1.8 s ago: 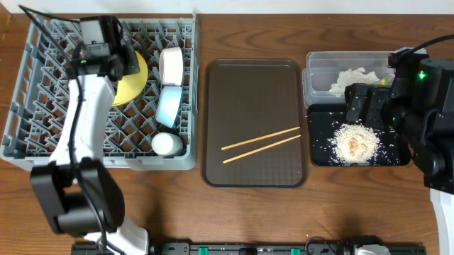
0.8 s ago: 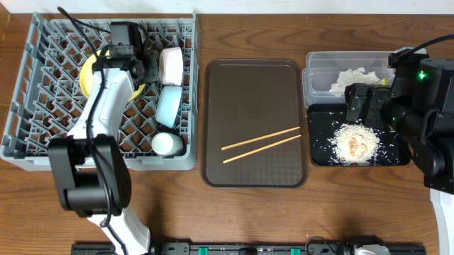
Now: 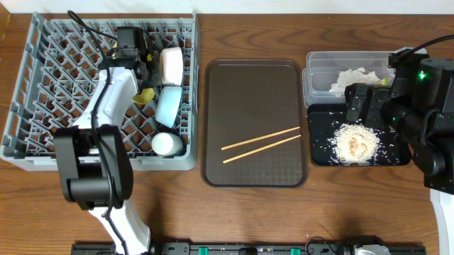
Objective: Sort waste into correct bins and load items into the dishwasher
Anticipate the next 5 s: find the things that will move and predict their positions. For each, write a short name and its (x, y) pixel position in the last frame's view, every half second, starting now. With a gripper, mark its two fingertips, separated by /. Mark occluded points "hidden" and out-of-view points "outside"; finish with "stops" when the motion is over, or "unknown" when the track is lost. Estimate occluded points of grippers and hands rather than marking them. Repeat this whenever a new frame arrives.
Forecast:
yellow plate: (132, 72) (134, 78) stops
wooden chopstick: (260, 138) (260, 138) (260, 138) (260, 138) (260, 138) (260, 138) (260, 137) (227, 118) (186, 94) (160, 85) (156, 99)
robot's left gripper: (147, 74)/(148, 73) (147, 47)/(148, 47) (196, 64)/(204, 66) (242, 119)/(253, 133) (250, 122)/(263, 142) (254, 124)/(264, 142) (253, 128)/(260, 142) (255, 134)/(256, 135) (214, 76)/(216, 77) (147, 90)/(149, 90) (143, 100)/(154, 102)

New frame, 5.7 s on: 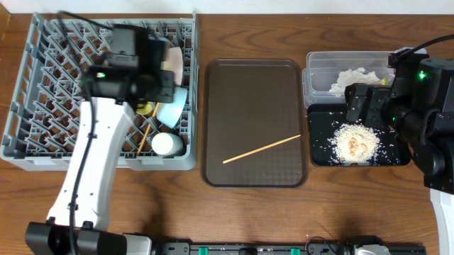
wooden chopstick: (262, 149) (262, 149) (262, 149) (262, 149) (257, 142) (234, 111) (212, 80) (165, 83) (150, 89) (156, 96) (157, 98)
robot's left gripper: (167, 79)/(178, 81) (246, 126)/(256, 139) (258, 152)/(268, 168) (255, 143)/(265, 164) (251, 144)/(257, 161) (250, 150)/(251, 152) (225, 95)/(226, 96) (157, 93)/(159, 93) (151, 100)/(152, 100) (149, 103)/(152, 104) (147, 107)/(150, 107)

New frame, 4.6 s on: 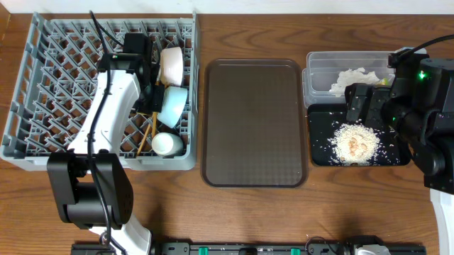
robot's left gripper: (148, 103)/(151, 104) (146, 107)/(149, 107) (109, 83)/(147, 84) (97, 89)/(142, 91) (98, 88)/(142, 90) (98, 88)/(143, 90) (98, 88)/(143, 90) (98, 88)/(143, 90) (98, 88)/(143, 90) (99, 89)/(143, 90) (95, 110)/(137, 109)
robot's right gripper: (347, 90)/(393, 92) (347, 90)/(393, 92) (347, 90)/(393, 92) (347, 90)/(394, 92) (349, 102)/(396, 103) (355, 91)/(403, 93) (338, 129)/(378, 131) (332, 145)/(370, 146) stops

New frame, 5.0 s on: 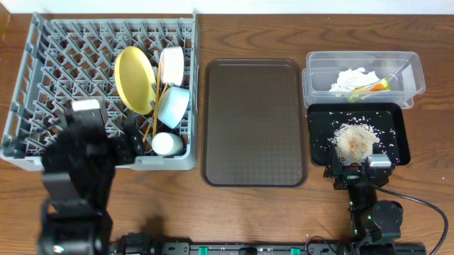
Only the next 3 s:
robot's left gripper: (95, 110)/(137, 109) (109, 140)/(146, 138) (115, 145)/(150, 142) stops

